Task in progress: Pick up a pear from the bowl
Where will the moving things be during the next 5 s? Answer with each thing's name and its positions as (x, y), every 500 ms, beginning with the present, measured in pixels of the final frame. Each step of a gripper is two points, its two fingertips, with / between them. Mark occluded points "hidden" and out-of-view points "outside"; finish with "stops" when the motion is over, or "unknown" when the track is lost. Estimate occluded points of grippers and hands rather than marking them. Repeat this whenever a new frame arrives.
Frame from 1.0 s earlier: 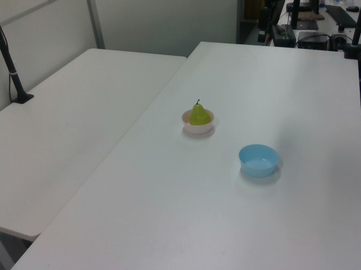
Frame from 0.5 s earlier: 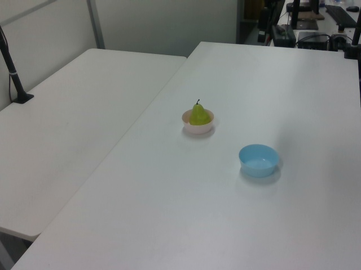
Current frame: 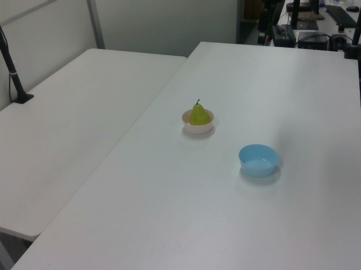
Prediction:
green pear: (199, 116) (199, 116) (199, 116) (199, 116) (199, 116) (199, 116) (198, 109) (206, 83) (218, 63) (229, 53) (232, 60)
gripper: (266, 35)/(261, 43) (231, 58)/(228, 68) (203, 89)/(198, 101) (201, 100)/(197, 113) (199, 110)/(195, 121) (197, 110)/(195, 120) (196, 104)/(194, 113) (205, 76)/(201, 85) (217, 57)/(213, 65) (228, 45)/(225, 54) (232, 56)/(229, 64)

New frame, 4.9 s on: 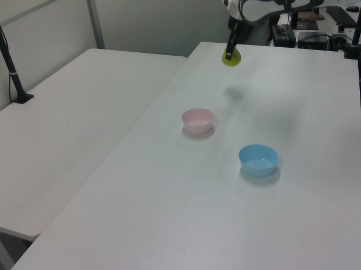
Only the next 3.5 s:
green pear: (231, 56) (233, 69) (231, 77) stops
gripper: (231, 50)/(228, 58) (233, 65)/(230, 72) (231, 73)/(228, 80) (232, 73)/(228, 82) (232, 65)/(227, 77) (237, 46)/(231, 57) (252, 21)/(246, 31) (263, 34)/(258, 42)

